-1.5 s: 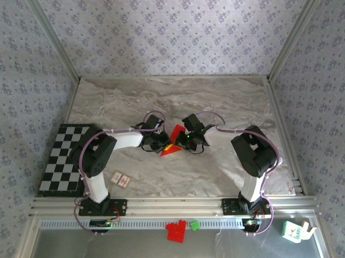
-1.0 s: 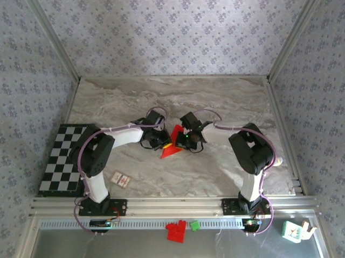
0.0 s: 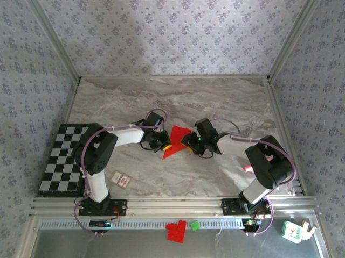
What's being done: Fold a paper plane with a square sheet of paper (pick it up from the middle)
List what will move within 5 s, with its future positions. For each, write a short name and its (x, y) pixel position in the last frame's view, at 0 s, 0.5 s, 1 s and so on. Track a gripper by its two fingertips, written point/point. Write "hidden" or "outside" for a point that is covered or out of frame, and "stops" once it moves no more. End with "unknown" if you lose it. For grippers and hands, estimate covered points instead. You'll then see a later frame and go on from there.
robot's left gripper: (170, 147)/(170, 146) (170, 147)/(170, 146) (169, 147)/(170, 146) (169, 147)/(169, 146) (166, 147)/(168, 146) (166, 140)/(171, 138) (167, 145)/(177, 148) (174, 144)/(181, 151) (175, 146)/(180, 152) (176, 148)/(179, 151) (176, 149)/(178, 151)
robot's right gripper: (183, 143)/(188, 148) (181, 144)/(185, 148) (180, 143)/(183, 146) (178, 141)/(180, 143) (179, 143)/(180, 144) (182, 143)/(182, 143) (186, 142)/(186, 142) (185, 140)/(185, 140) (184, 140)/(184, 140) (184, 141)/(184, 142) (183, 139)/(188, 147)

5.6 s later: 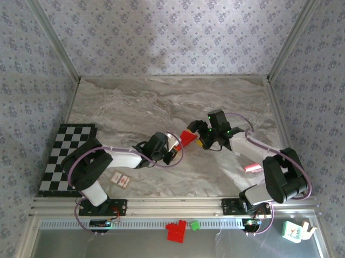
robot's right gripper: (189, 130)/(197, 141) (190, 129)/(199, 140) (190, 132)/(199, 141) (188, 137)/(199, 142) (184, 139)/(194, 142) (183, 138)/(194, 142) stops

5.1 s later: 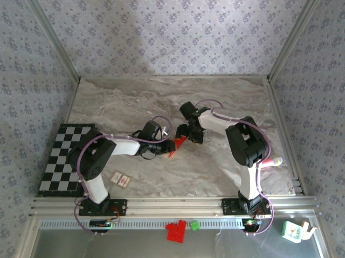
robot's right gripper: (181, 140)/(195, 143) (180, 140)/(195, 143) (181, 141)/(195, 144) (181, 141)/(195, 144) (181, 141)/(195, 144) (181, 141)/(195, 144) (181, 141)/(195, 144) (181, 139)/(195, 142) (185, 132)/(197, 135) (179, 138)/(180, 138) (177, 141)/(177, 141)

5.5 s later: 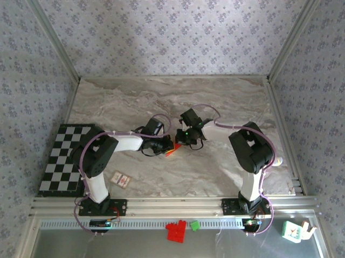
robot's left gripper: (173, 149)/(173, 149) (173, 149)/(173, 149) (176, 149)/(176, 149) (175, 150)/(175, 150) (170, 155)/(170, 155) (165, 155)/(165, 155) (171, 152)/(171, 152) (172, 152)/(172, 152) (172, 152)/(172, 152) (172, 152)/(172, 152) (176, 148)/(177, 147)
robot's right gripper: (177, 142)/(177, 142) (179, 143)/(179, 143) (179, 143)/(179, 143) (179, 143)/(179, 143) (179, 144)/(179, 144) (178, 144)/(178, 144) (176, 148)/(176, 148) (179, 145)/(179, 145) (185, 141)/(185, 141) (188, 142)/(188, 142) (185, 143)/(185, 143)

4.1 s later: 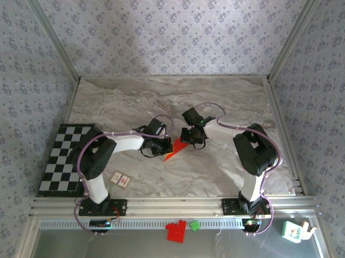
robot's left gripper: (172, 152)/(172, 152) (172, 152)/(172, 152) (178, 146)/(179, 146) (179, 149)/(179, 149) (179, 150)/(179, 150) (179, 150)/(179, 150) (179, 150)/(179, 150) (179, 150)/(179, 150) (179, 149)/(180, 149) (170, 157)/(170, 157) (169, 158)/(169, 158)
robot's right gripper: (186, 141)/(186, 141) (188, 143)/(188, 143) (185, 143)/(185, 143) (185, 141)/(189, 142) (187, 140)/(195, 141) (192, 142)/(196, 143) (194, 142)/(196, 142) (187, 139)/(187, 139) (186, 142)/(186, 142) (185, 141)/(185, 141) (176, 141)/(176, 141)

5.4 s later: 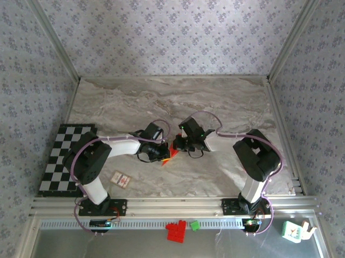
red paper sheet: (177, 147) (177, 147) (179, 146) (179, 146) (179, 147) (179, 147) (179, 148) (179, 148) (178, 148) (173, 145) (153, 137)
robot's left gripper: (169, 158)/(169, 158) (169, 158)/(169, 158) (170, 157)/(170, 157) (171, 152)/(173, 151) (142, 132)/(155, 126) (122, 132)/(139, 128) (119, 134)/(137, 129) (119, 134)/(136, 129) (118, 134)/(135, 129) (114, 134)/(130, 126) (114, 137)/(127, 126)
robot's right gripper: (174, 147)/(174, 147) (174, 150)/(174, 150) (189, 141)/(189, 141) (202, 130)/(203, 131) (189, 130)/(200, 133) (172, 138)/(186, 141) (173, 143)/(186, 145) (180, 143)/(188, 144) (183, 145)/(185, 145) (176, 134)/(176, 134) (155, 128)/(155, 128)

